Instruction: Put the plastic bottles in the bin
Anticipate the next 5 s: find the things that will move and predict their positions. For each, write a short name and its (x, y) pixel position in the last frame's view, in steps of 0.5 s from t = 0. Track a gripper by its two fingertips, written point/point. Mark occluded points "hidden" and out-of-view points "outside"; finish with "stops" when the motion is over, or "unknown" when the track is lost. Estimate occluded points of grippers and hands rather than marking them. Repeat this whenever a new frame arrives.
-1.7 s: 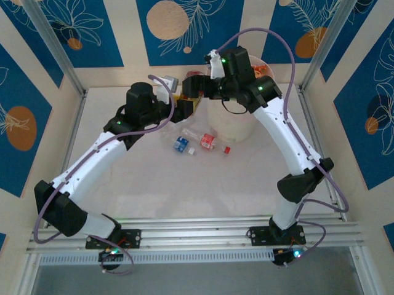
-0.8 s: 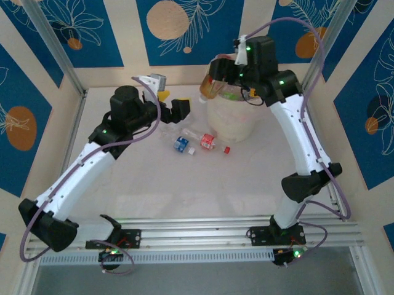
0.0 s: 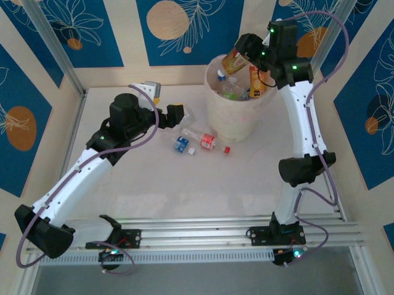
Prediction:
amber bottle with red and gold label: (238, 57) (234, 65) (232, 73) (233, 80) (233, 82) stops
bottle with blue label: (177, 142) (177, 142) (177, 142) (177, 142) (177, 142) (177, 142) (176, 143) (174, 144) (173, 145) (171, 141) (169, 134)
robot's left gripper: (160, 100)/(182, 105) (159, 101)/(181, 106) (159, 102)/(181, 107) (160, 102)/(182, 107) (158, 102)/(180, 107) (149, 116)/(172, 115) (159, 145)/(178, 137) (166, 146)/(183, 137) (169, 147)/(183, 140) (168, 151)/(179, 146) (164, 143)/(175, 139)
robot's right gripper: (241, 43)/(253, 52) (235, 52)/(245, 61) (234, 54)/(248, 67) (243, 53)/(254, 60) (244, 62)/(255, 67) (243, 85)/(264, 91) (248, 97)/(273, 104) (245, 97)/(270, 104) (243, 97)/(268, 104) (242, 97)/(266, 104) (235, 100)/(259, 105)

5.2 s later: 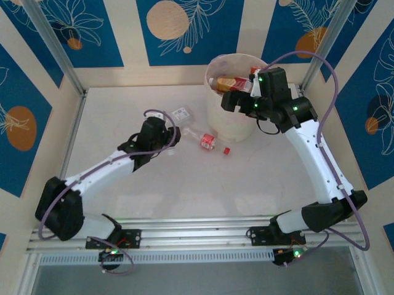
bottle with blue label: (169, 132) (185, 125) (191, 124) (194, 122) (199, 117) (225, 76) (233, 63) (230, 67) (226, 68) (227, 71) (227, 74)
robot's left gripper: (165, 132)/(177, 131) (188, 124)/(197, 128) (198, 122)/(204, 129) (200, 122)/(207, 133) (193, 118)/(204, 134) (178, 110)/(193, 124) (168, 113)/(186, 125) (167, 115)/(186, 126) (169, 116)/(187, 126) (173, 116)/(190, 126) (173, 116)/(190, 126)
robot's right gripper: (225, 102)/(248, 106) (200, 109)/(218, 109) (184, 118)/(200, 114) (184, 117)/(193, 114) (192, 106)/(203, 105) (230, 55)/(243, 59) (228, 48)/(240, 54) (232, 57)/(242, 66) (227, 54)/(236, 65) (227, 54)/(238, 66) (230, 55)/(244, 68)

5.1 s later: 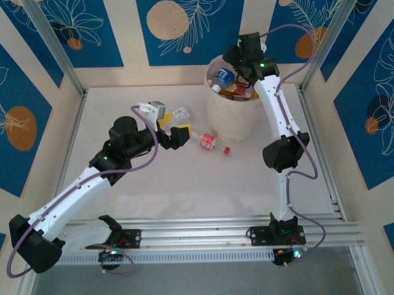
bottle with blue label: (227, 75) (231, 82) (235, 89) (238, 95) stops
robot's left gripper: (173, 116)/(190, 126) (174, 116)/(191, 126) (174, 116)/(191, 126) (174, 116)/(191, 126) (175, 117)/(192, 126) (173, 116)/(191, 125) (169, 119)/(189, 124) (165, 119)/(186, 122) (148, 117)/(170, 116) (156, 108)/(176, 114) (162, 110)/(179, 118)
robot's right gripper: (230, 55)/(245, 68) (232, 59)/(244, 65) (237, 64)/(252, 71) (242, 76)/(257, 83) (244, 78)/(262, 86) (247, 63)/(267, 68) (250, 90)/(260, 93) (251, 89)/(259, 92) (248, 77)/(266, 83) (252, 81)/(277, 89) (252, 87)/(277, 96)

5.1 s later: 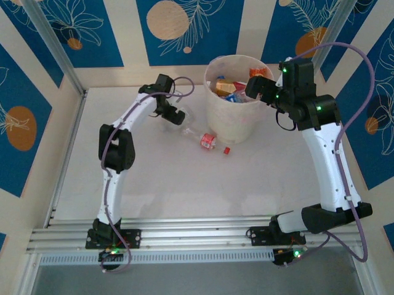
clear bottle with white label: (177, 119) (177, 118) (175, 116) (174, 114) (172, 113) (171, 114) (171, 113) (171, 113) (171, 105) (170, 95) (170, 85)
robot's left gripper: (162, 112)/(179, 120) (163, 116)/(179, 124) (160, 114)/(177, 121) (159, 112)/(176, 119) (145, 123)/(165, 127) (156, 104)/(174, 112) (159, 103)/(175, 112) (162, 108)/(177, 117) (162, 112)/(172, 118) (156, 105)/(168, 112) (157, 85)/(170, 93)
robot's right gripper: (252, 86)/(277, 95) (252, 86)/(276, 95) (251, 86)/(276, 95) (251, 86)/(275, 95) (250, 86)/(274, 95) (250, 86)/(274, 96) (252, 87)/(276, 96) (252, 87)/(276, 96) (250, 87)/(274, 97) (247, 88)/(270, 97) (224, 86)/(244, 93)

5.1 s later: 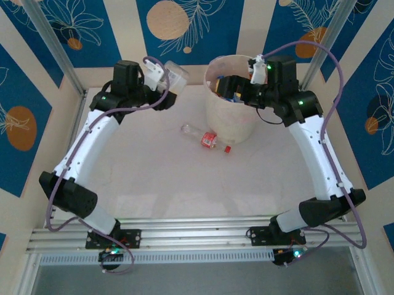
clear bottle with white label: (170, 83) (187, 89) (192, 90) (202, 87) (227, 71) (231, 63) (228, 66) (229, 68) stops
robot's left gripper: (162, 86)/(175, 95) (182, 94)/(193, 105) (187, 95)/(198, 107) (179, 89)/(197, 106) (153, 88)/(177, 102) (150, 90)/(174, 103) (149, 91)/(173, 104) (148, 91)/(173, 104) (149, 92)/(174, 105) (148, 97)/(173, 109) (148, 97)/(172, 108)
robot's right gripper: (218, 87)/(237, 93) (194, 87)/(212, 91) (194, 86)/(204, 89) (205, 78)/(214, 83) (239, 57)/(247, 66) (240, 52)/(248, 62) (233, 54)/(241, 64) (237, 57)/(249, 70) (243, 50)/(258, 60) (238, 44)/(251, 48) (242, 53)/(248, 55)

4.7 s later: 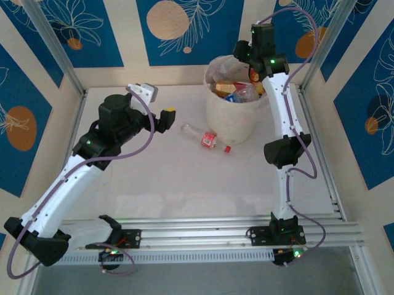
clear bottle with red label and cap: (205, 138) (205, 138) (205, 138) (205, 138) (205, 138) (205, 138) (205, 139) (202, 143) (197, 146) (188, 130) (182, 112)
robot's left gripper: (148, 97)/(172, 109) (148, 97)/(172, 108) (145, 99)/(170, 107) (146, 129)/(167, 123) (169, 143)/(186, 131) (185, 141)/(201, 129) (193, 143)/(207, 132) (195, 144)/(206, 136) (192, 146)/(201, 139) (176, 123)/(188, 119) (180, 86)/(193, 90)
robot's right gripper: (239, 48)/(248, 51) (243, 58)/(249, 60) (239, 52)/(254, 55) (234, 59)/(259, 62) (251, 92)/(277, 98) (258, 94)/(284, 102) (257, 94)/(283, 102) (257, 94)/(283, 102) (256, 94)/(282, 102) (254, 94)/(279, 102) (253, 95)/(278, 103)

